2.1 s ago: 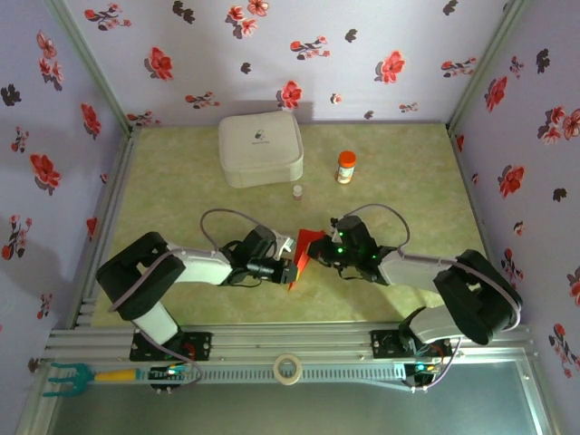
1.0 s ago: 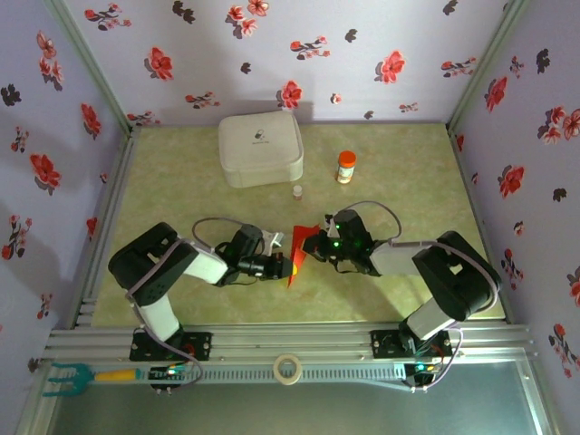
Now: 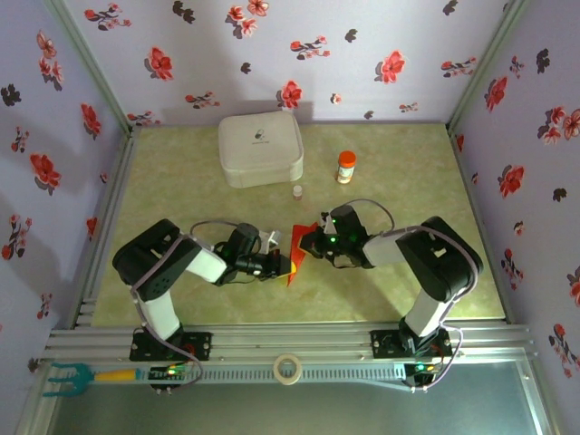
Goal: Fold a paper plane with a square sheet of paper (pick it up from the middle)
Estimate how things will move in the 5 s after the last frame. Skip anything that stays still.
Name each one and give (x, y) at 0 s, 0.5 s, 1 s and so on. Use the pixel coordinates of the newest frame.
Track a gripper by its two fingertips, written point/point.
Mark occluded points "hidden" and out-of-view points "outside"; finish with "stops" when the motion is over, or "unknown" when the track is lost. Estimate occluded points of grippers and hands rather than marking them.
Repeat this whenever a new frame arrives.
robot's left gripper: (295, 269)/(296, 269) (295, 269)/(295, 269) (295, 269)/(295, 269) (294, 270)/(297, 268) (292, 273)/(293, 273) (292, 274)/(297, 273) (293, 278)/(293, 278) (291, 276)/(291, 276) (282, 275)/(291, 274) (305, 265)/(305, 265) (307, 269)/(307, 269)

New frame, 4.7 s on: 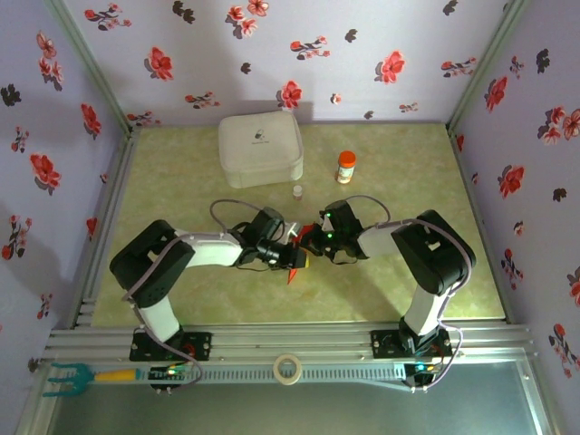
robot's left gripper: (308, 265)/(309, 265) (303, 274)/(304, 274) (296, 284)/(296, 284) (295, 274)/(295, 274) (304, 265)/(305, 265) (295, 279)/(295, 279) (286, 285)/(286, 285) (301, 257)/(301, 257) (298, 265)/(298, 265) (297, 270)/(297, 270) (296, 270)/(297, 270)

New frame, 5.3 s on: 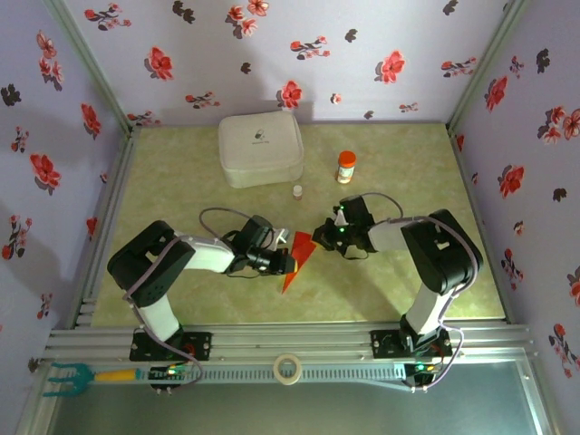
robot's left gripper: (297, 270)/(297, 270) (297, 270)/(297, 270) (296, 272)/(296, 272) (311, 254)/(312, 254) (306, 268)/(307, 268) (289, 288)/(290, 288) (282, 293)/(282, 293) (305, 258)/(306, 258) (302, 263)/(302, 263) (288, 278)/(289, 278) (288, 276)/(288, 276)
robot's right gripper: (314, 239)/(314, 240) (328, 226)/(328, 226) (312, 241)/(313, 241) stops

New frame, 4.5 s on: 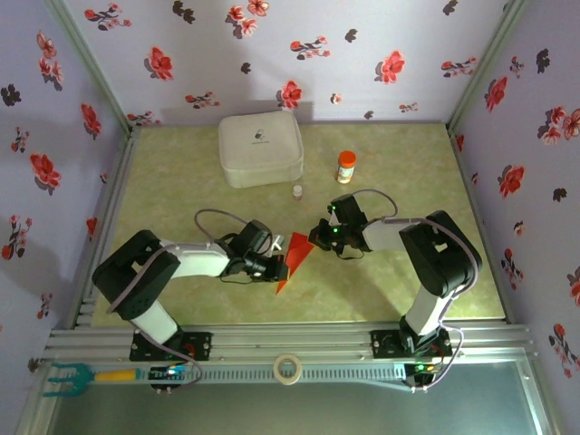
robot's left gripper: (289, 277)/(289, 277) (288, 276)/(288, 276) (289, 282)/(290, 282) (276, 287)/(276, 287) (276, 256)/(283, 254) (280, 262)/(285, 260) (281, 267)/(286, 266) (283, 270)/(289, 269) (281, 266)/(285, 265) (281, 269)/(287, 268) (285, 271)/(291, 269)
robot's right gripper: (311, 240)/(311, 241) (311, 240)/(311, 241) (311, 241)/(311, 241) (310, 240)/(311, 240) (322, 243)/(328, 248) (320, 257)/(326, 261) (314, 261)/(319, 264) (306, 264)/(310, 266) stops

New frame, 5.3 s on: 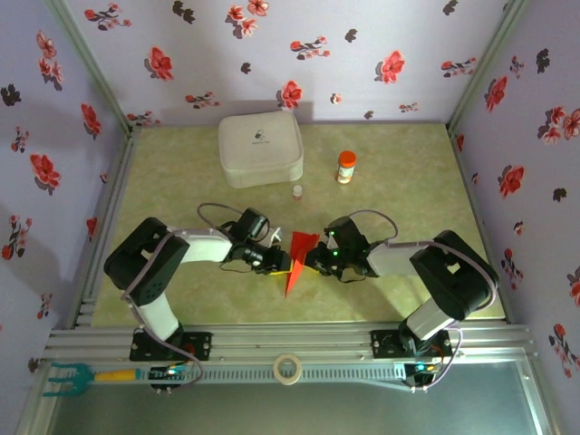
red paper plane: (300, 256) (300, 256) (289, 250) (277, 250) (274, 256) (275, 256) (278, 256) (274, 253) stops
robot's left gripper: (288, 271)/(293, 270) (295, 271)/(298, 270) (291, 267)/(291, 267) (271, 265)/(271, 265) (270, 270)/(272, 270) (270, 269)/(275, 270) (274, 269)/(277, 270) (269, 265)/(269, 265) (265, 266)/(266, 266) stops

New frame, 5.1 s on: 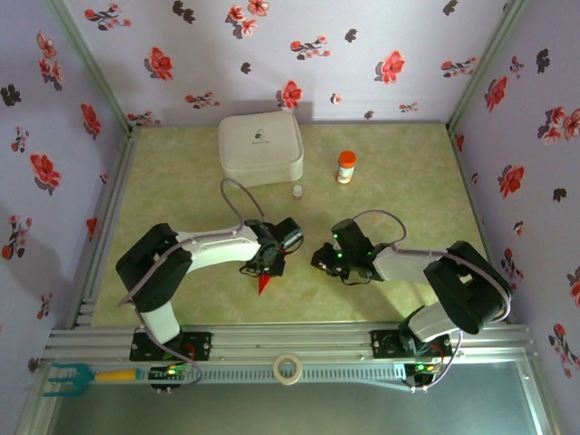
red paper plane: (274, 256) (274, 256) (274, 255) (277, 254) (280, 252) (283, 250) stops
robot's left gripper: (265, 268)/(270, 269) (264, 268)/(272, 269) (263, 267)/(275, 268) (269, 266)/(282, 265) (276, 261)/(292, 259) (270, 246)/(289, 243) (238, 241)/(255, 238) (175, 224)/(210, 216) (155, 216)/(188, 209) (157, 205)/(188, 201) (156, 204)/(187, 200)
robot's right gripper: (313, 263)/(316, 265) (313, 263)/(316, 265) (313, 262)/(316, 264) (317, 260)/(320, 262) (324, 261)/(328, 263) (336, 255)/(342, 258) (353, 237)/(362, 241) (378, 208)/(405, 213) (389, 206)/(416, 208) (391, 200)/(422, 206) (393, 199)/(423, 206)

